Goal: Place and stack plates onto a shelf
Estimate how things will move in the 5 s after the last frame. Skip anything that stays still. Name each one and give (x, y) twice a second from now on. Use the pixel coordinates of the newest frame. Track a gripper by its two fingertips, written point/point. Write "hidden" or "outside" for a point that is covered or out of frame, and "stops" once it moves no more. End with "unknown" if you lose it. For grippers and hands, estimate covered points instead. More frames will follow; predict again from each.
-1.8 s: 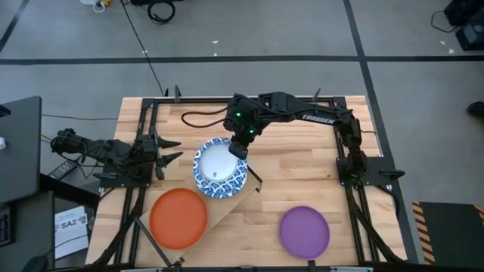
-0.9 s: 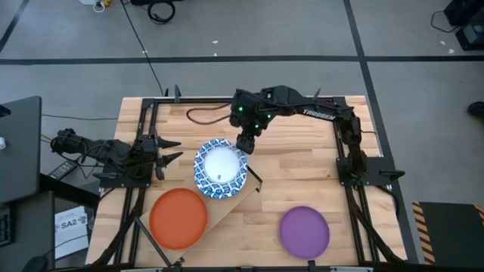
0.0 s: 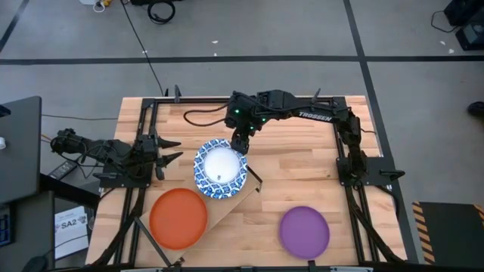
robot's right gripper: (231, 144)/(234, 136) (232, 146)/(235, 137) (223, 137)/(226, 127) (226, 147)/(229, 137) (234, 144)/(236, 134) (266, 165)/(266, 153) (284, 185)/(286, 172) (288, 203)/(288, 192) (302, 209)/(301, 199) (304, 210)/(303, 201) (306, 212)/(305, 204)

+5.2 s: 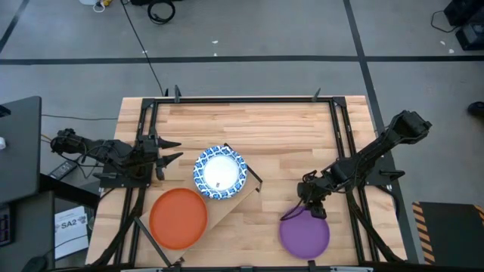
purple plate: (304, 232) (306, 230) (300, 227) (302, 211) (293, 165) (276, 110) (256, 85) (238, 90) (220, 95) (211, 100) (209, 102)
robot's left gripper: (181, 144)/(183, 153) (181, 144)/(183, 153) (181, 144)/(183, 153) (181, 144)/(183, 153) (181, 144)/(183, 153) (180, 140)/(182, 149) (175, 118)/(180, 126) (184, 105)/(191, 111) (186, 101)/(193, 106) (184, 98)/(191, 102) (186, 100)/(188, 101)
robot's right gripper: (305, 210)/(305, 204) (304, 206)/(304, 205) (302, 203)/(302, 202) (302, 189)/(302, 189) (296, 147)/(296, 147) (288, 93)/(289, 93) (280, 64)/(280, 64) (253, 70)/(253, 70) (236, 83)/(237, 83) (233, 89)/(234, 89) (233, 90)/(233, 89)

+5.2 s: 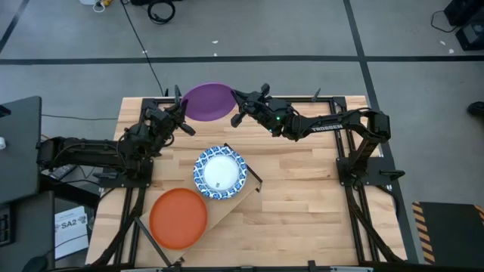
purple plate: (209, 102) (209, 103) (208, 102) (208, 102) (211, 105) (220, 116) (202, 167) (191, 188) (182, 201) (173, 214) (177, 211)
robot's left gripper: (186, 100)/(187, 100) (186, 100)/(188, 101) (186, 100)/(188, 101) (184, 99)/(185, 100) (182, 97)/(183, 98) (195, 104)/(197, 105) (192, 143)/(192, 144) (181, 180)/(181, 181) (173, 189)/(173, 190) stops
robot's right gripper: (233, 90)/(233, 89) (231, 91)/(233, 89) (230, 91)/(235, 86) (232, 91)/(238, 86) (256, 92)/(262, 86) (275, 90)/(281, 84) stops

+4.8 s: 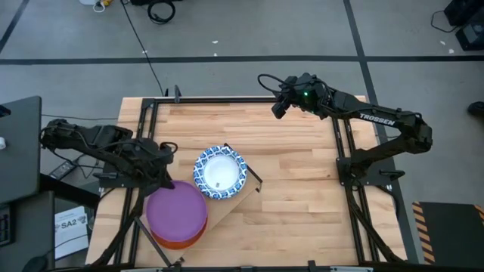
purple plate: (176, 211) (177, 211) (177, 215) (177, 220) stops
robot's left gripper: (174, 186)/(174, 188) (174, 185)/(174, 190) (168, 194)/(167, 200) (164, 195)/(164, 201) (156, 192)/(157, 199) (168, 180)/(167, 189) (182, 162)/(181, 171) (191, 127)/(192, 138) (166, 123)/(167, 131) (166, 131)/(167, 138) (169, 136)/(170, 142)
robot's right gripper: (273, 92)/(278, 87) (273, 92)/(278, 87) (273, 92)/(278, 87) (273, 92)/(278, 87) (273, 92)/(278, 87) (265, 97)/(269, 91) (239, 103)/(242, 96) (231, 105)/(233, 99) (254, 99)/(255, 96) (282, 100)/(282, 98) (298, 107)/(298, 105)

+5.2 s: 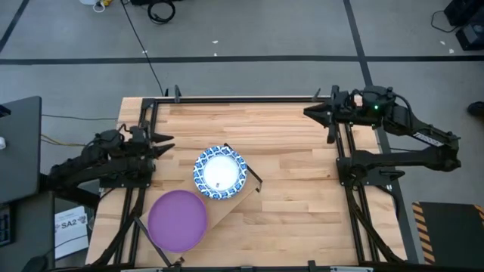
robot's left gripper: (173, 137)/(174, 144) (183, 141)/(183, 147) (187, 144)/(187, 150) (187, 144)/(188, 150) (188, 144)/(188, 150) (188, 145)/(188, 151) (188, 145)/(189, 151) (187, 143)/(188, 150) (188, 157)/(187, 163) stops
robot's right gripper: (302, 113)/(303, 110) (307, 126)/(307, 124) (312, 134)/(312, 133) (308, 139)/(308, 137) (302, 141)/(302, 139) stops

